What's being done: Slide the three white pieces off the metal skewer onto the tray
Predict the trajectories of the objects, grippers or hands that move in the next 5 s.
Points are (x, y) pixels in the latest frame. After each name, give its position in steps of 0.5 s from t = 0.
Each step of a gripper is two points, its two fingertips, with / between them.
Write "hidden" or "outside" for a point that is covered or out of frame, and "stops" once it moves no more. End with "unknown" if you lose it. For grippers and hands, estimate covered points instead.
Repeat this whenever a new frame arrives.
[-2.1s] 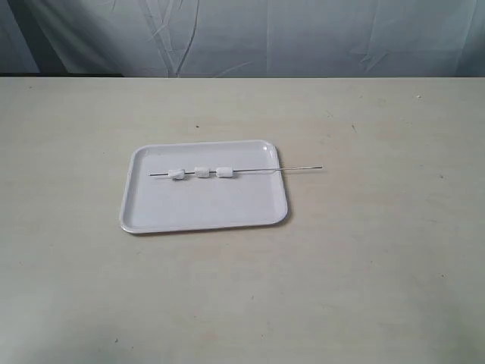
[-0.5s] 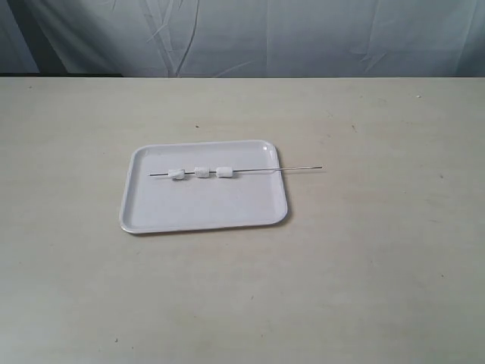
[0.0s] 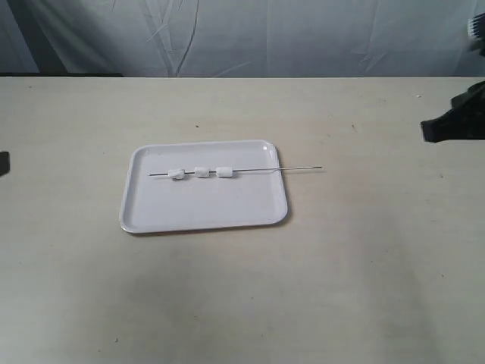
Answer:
thin metal skewer: (236, 171) (236, 171) (236, 171) (236, 171) (236, 171) (236, 171) (236, 170) (245, 158) (240, 138) (254, 124) (288, 155)
white marshmallow-like piece: (177, 174) (177, 174) (177, 174) (177, 174) (177, 174) (177, 174) (177, 173) (189, 146) (189, 110) (207, 78) (244, 96)
white marshmallow-like piece: (202, 172) (202, 172) (202, 172) (202, 172) (202, 172) (202, 172) (202, 171) (211, 150) (208, 119) (224, 92) (259, 114)
white marshmallow-like piece: (224, 172) (224, 172) (224, 172) (224, 172) (224, 172) (224, 172) (225, 171) (231, 155) (226, 129) (239, 109) (272, 133)
robot's left gripper: outside (74, 161)/(74, 162) (100, 209)/(100, 209) (127, 208)/(127, 209) (130, 202)/(130, 202) (132, 199)/(132, 199) (132, 197)/(132, 197) (146, 204)/(146, 204) (157, 186)/(157, 186) (169, 182)/(170, 182) (178, 169)/(178, 169)
robot's right gripper: (457, 107)/(457, 107) (363, 146)/(363, 146) (333, 162)/(334, 162) (295, 178)/(307, 153) (283, 170)/(287, 147) (259, 171)/(262, 153) (253, 180)/(255, 163) (266, 170)/(266, 170) (237, 147)/(238, 146) (269, 133)/(270, 132) (295, 168)/(296, 168)

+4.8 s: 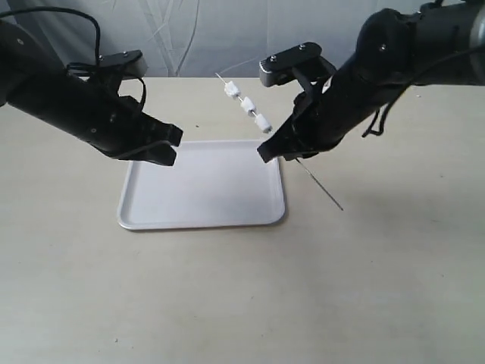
thin metal skewer: (280, 142) (297, 170) (283, 184) (258, 203) (241, 210) (236, 210) (229, 212) (230, 212) (229, 219) (236, 243) (250, 215)
white marshmallow-like piece: (232, 89) (258, 104) (250, 111) (227, 132) (209, 140) (204, 141) (196, 146) (196, 146) (191, 148) (187, 152) (193, 167)
white marshmallow-like piece: (248, 105) (272, 124) (262, 134) (238, 154) (220, 161) (215, 162) (205, 165) (207, 166) (204, 171) (209, 191) (228, 166)
white marshmallow-like piece: (262, 123) (283, 145) (271, 158) (247, 177) (229, 184) (224, 184) (215, 186) (217, 187) (214, 192) (220, 213) (237, 188)
robot's left gripper: (176, 160)/(176, 160) (186, 192)/(186, 192) (172, 187)/(172, 187) (189, 164)/(190, 163) (189, 173)/(196, 165) (196, 155)/(202, 147) (196, 154)/(202, 146) (194, 154)/(202, 144) (196, 153)/(200, 147) (191, 156)/(196, 151) (184, 162)/(194, 150)
robot's right gripper: (285, 153)/(286, 153) (303, 179)/(304, 179) (292, 197)/(293, 197) (259, 215)/(260, 215) (243, 230)/(243, 230) (236, 223)/(236, 223) (227, 224)/(228, 224) (230, 224)/(230, 224) (227, 224)/(227, 224) (232, 250)/(233, 250) (264, 243)/(265, 243)

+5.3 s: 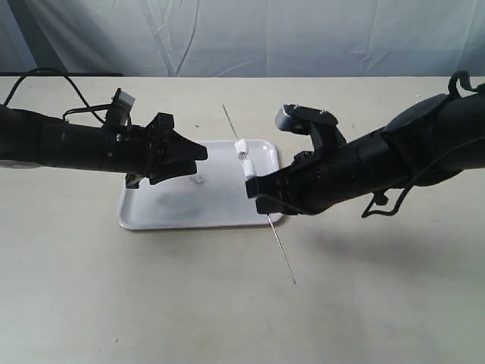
thin metal skewer: (258, 194) (248, 196) (238, 199) (227, 201) (226, 202) (225, 206) (235, 231) (290, 265) (258, 183) (232, 176) (221, 177)
white marshmallow-like piece: (241, 148) (232, 152) (222, 156) (213, 161) (211, 161) (209, 162) (205, 158) (193, 162) (221, 177) stops
white marshmallow-like piece: (249, 169) (239, 172) (229, 176) (219, 179) (217, 178) (216, 180) (222, 203) (268, 233) (250, 158) (226, 152) (216, 152)
robot's left gripper: (198, 169)/(210, 154) (216, 167)/(226, 151) (214, 167)/(223, 154) (213, 167)/(222, 155) (214, 166)/(221, 156) (213, 166)/(220, 157) (208, 164)/(215, 156) (193, 164)/(201, 157) (212, 163)/(223, 149) (216, 163)/(226, 148) (217, 162)/(225, 150)
robot's right gripper: (259, 209)/(260, 209) (238, 206)/(239, 206) (219, 221)/(220, 221) (227, 215)/(228, 215) (224, 217)/(225, 217) (221, 220)/(222, 220) (231, 246)/(232, 246) (286, 278)/(287, 278) (256, 197)/(257, 197) (227, 190)/(228, 190) (219, 192)/(220, 192)

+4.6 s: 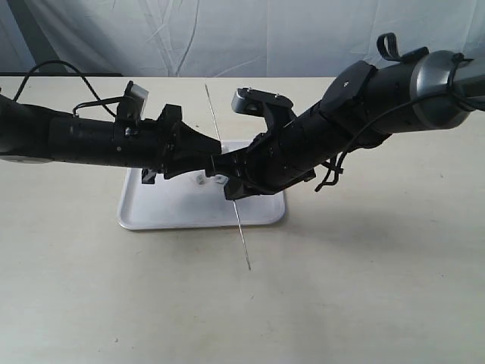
thin metal skewer: (228, 177) (220, 177) (216, 185) (216, 188) (220, 182) (223, 178) (223, 176) (223, 180) (242, 222) (287, 245) (258, 207)
white marshmallow-like piece: (222, 152) (214, 152) (209, 157) (208, 159) (212, 156) (215, 154) hidden hidden hidden (173, 156) (183, 174)
robot's left gripper: (216, 163)/(226, 148) (217, 161)/(224, 150) (218, 160)/(224, 149) (214, 160)/(221, 149) (218, 160)/(224, 150) (214, 169)/(224, 156) (228, 177)/(239, 165) (230, 170)/(236, 162) (201, 161)/(207, 154) (171, 158)/(179, 149) (177, 171)/(184, 165)
robot's right gripper: (227, 192)/(228, 192) (219, 192)/(220, 192) (214, 193)/(215, 193) (218, 211)/(219, 211) (222, 197)/(223, 197) (223, 193)/(224, 193) (224, 189)/(225, 189) (222, 192)/(223, 192) (233, 241)/(234, 241) (287, 259)/(288, 259) (252, 207)/(257, 206)

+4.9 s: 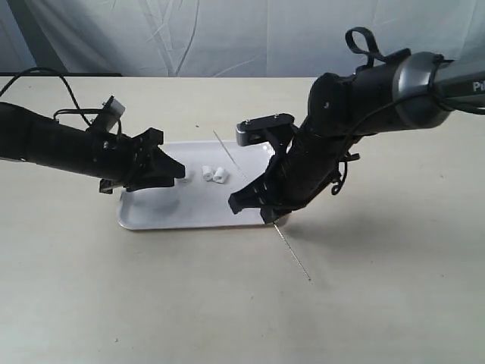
thin metal skewer: (262, 206) (242, 215) (233, 219) stops
white marshmallow-like piece: (221, 177) (213, 179) stops
robot's left gripper: (175, 183)/(187, 173) (144, 155)/(144, 155) (65, 143)/(65, 143) outside outside outside outside outside outside outside outside
robot's right gripper: (264, 218)/(265, 218) (247, 197)/(257, 194) (280, 164)/(290, 159) (358, 119)/(366, 115) (425, 141)/(431, 137) (428, 143)/(435, 139) outside outside outside outside outside

